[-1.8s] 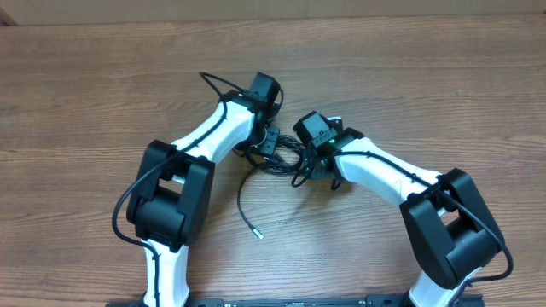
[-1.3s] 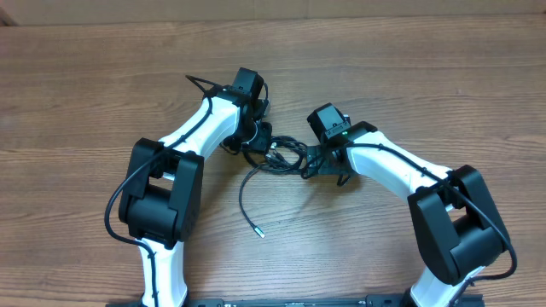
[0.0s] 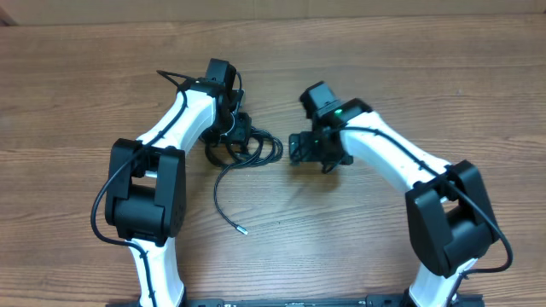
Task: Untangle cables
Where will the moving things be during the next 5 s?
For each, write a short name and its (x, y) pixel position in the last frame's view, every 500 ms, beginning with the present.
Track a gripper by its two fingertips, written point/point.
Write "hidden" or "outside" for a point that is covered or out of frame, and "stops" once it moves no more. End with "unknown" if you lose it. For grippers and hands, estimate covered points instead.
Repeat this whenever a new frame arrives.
robot's left gripper: (227, 139)/(247, 140) (231, 138)/(252, 141) (239, 137)/(260, 141) (238, 137)/(260, 142) (237, 137)/(259, 142) (236, 137)/(258, 142) (232, 138)/(255, 143) (226, 138)/(249, 142) (223, 144)/(245, 148) (216, 142)/(240, 145) (216, 142)/(240, 144)
robot's right gripper: (294, 157)/(330, 156) (290, 157)/(327, 152) (288, 159)/(325, 151) (274, 167)/(308, 157) (267, 170)/(300, 158) (276, 160)/(313, 153) (301, 161)/(338, 153) (291, 160)/(328, 150) (280, 160)/(315, 150) (275, 155)/(310, 142) (266, 156)/(301, 144)

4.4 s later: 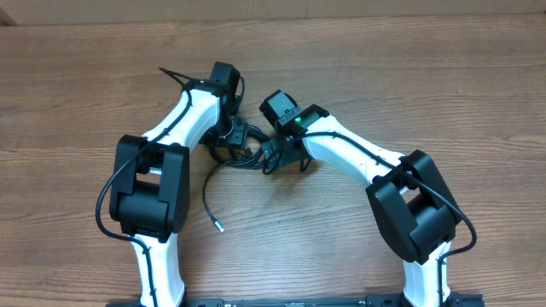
black cable with silver plug: (236, 166) (235, 166) (235, 166) (244, 166) (256, 165) (270, 161) (309, 142) (319, 135) (329, 128) stops
coiled black cable: (240, 148) (238, 148) (238, 148) (245, 151) (253, 153) (261, 152) (250, 148) (246, 148) (241, 147) stops
robot's left gripper: (217, 142)/(240, 145) (216, 142)/(240, 144) (216, 142)/(240, 144) (216, 142)/(240, 145) (225, 145)/(249, 148) (232, 145)/(256, 148) (218, 142)/(244, 146) (204, 140)/(229, 143) (210, 137)/(234, 139) (209, 135)/(238, 137) (209, 135)/(239, 137)
robot's right gripper: (276, 157)/(311, 144) (266, 156)/(301, 144) (269, 154)/(304, 142) (280, 161)/(314, 149) (313, 163)/(349, 153) (329, 159)/(366, 149) (377, 161)/(410, 146) (373, 158)/(410, 147) (352, 133)/(394, 133) stops

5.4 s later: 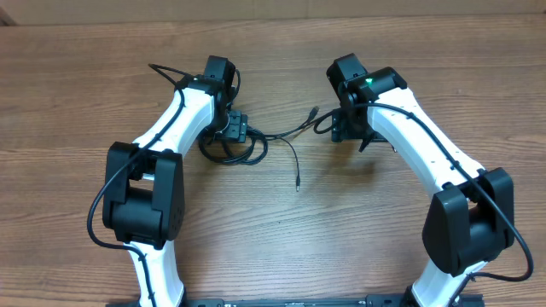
black cable with silver plug: (331, 127) (331, 127) (331, 127) (331, 127) (331, 127) (330, 127) (327, 126) (327, 125) (331, 125) (337, 127) (346, 133)
coiled black cable: (241, 147) (241, 147) (241, 147) (241, 147) (241, 147) (240, 147) (238, 147) (239, 146) (244, 143) (249, 137) (260, 143)
robot's left gripper: (208, 135)/(239, 137) (208, 135)/(239, 137) (208, 135)/(239, 137) (208, 135)/(239, 137) (210, 135)/(237, 137) (224, 136)/(224, 136) (206, 145)/(221, 143) (217, 149)/(234, 147) (232, 143)/(232, 143) (241, 116)/(241, 116) (255, 135)/(255, 135)
robot's right gripper: (349, 133)/(391, 134) (349, 133)/(391, 134) (349, 133)/(391, 134) (349, 133)/(391, 134) (349, 133)/(391, 134) (340, 113)/(381, 116) (299, 118)/(337, 125) (295, 162)/(332, 167) (303, 182)/(339, 187) (307, 176)/(345, 176) (279, 177)/(302, 165)

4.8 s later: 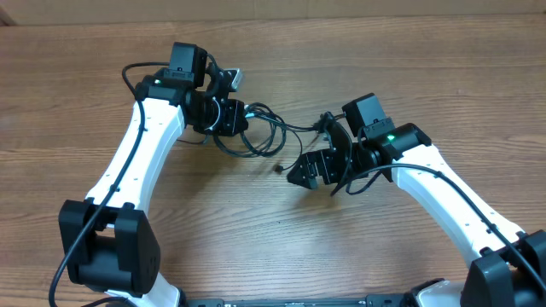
black cable with silver plug: (340, 128) (354, 138) (362, 141) stops
coiled black cable: (251, 134) (271, 153) (285, 159) (290, 164) (292, 160) (297, 159) stops
robot's left gripper: (246, 126)/(246, 126) (270, 146)/(270, 146) (283, 151)/(283, 151) (289, 155)/(289, 155) (291, 152)/(291, 152) (271, 146)/(281, 140) (262, 153)/(275, 146) (277, 157)/(290, 154) (282, 163)/(291, 163) (280, 163)/(283, 163) (279, 160)/(279, 160)
robot's right gripper: (292, 178)/(321, 171) (271, 175)/(288, 162) (272, 170)/(284, 160) (278, 165)/(287, 160) (283, 165)/(283, 165) (289, 159)/(289, 159) (291, 155)/(291, 155) stops

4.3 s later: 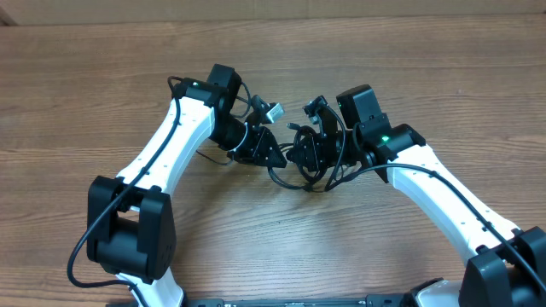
black cable with silver plug: (362, 143) (362, 143) (362, 142) (365, 145) (372, 152) (375, 158) (377, 160) stops
coiled black cable: (302, 161) (300, 159) (299, 156) (297, 161) (296, 175) (294, 183) (296, 185) (298, 187) stops
robot's left gripper: (280, 164)/(285, 164) (279, 162)/(279, 162) (277, 153)/(278, 153) (274, 145)/(274, 145) (269, 171)/(270, 172) (266, 182)/(269, 182) (266, 184)/(270, 184) (272, 184)/(279, 184) (268, 182)/(284, 181) stops
robot's right gripper: (291, 155)/(291, 155) (291, 155)/(291, 155) (294, 155)/(294, 155) (299, 156)/(299, 156) (298, 173)/(298, 173) (288, 184)/(288, 184) (290, 182)/(290, 182) (293, 177)/(293, 177) stops

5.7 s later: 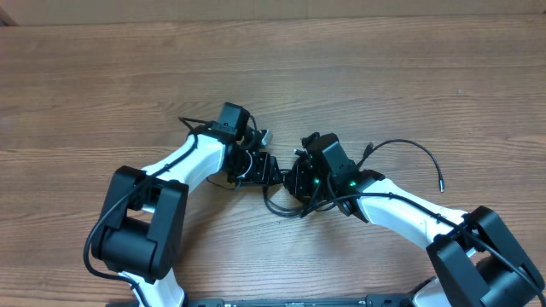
robot's left gripper: (263, 181)/(281, 180) (259, 188)/(278, 188) (259, 188)/(275, 189) (263, 190)/(274, 191) (264, 189)/(272, 189) (265, 188)/(270, 188) stops

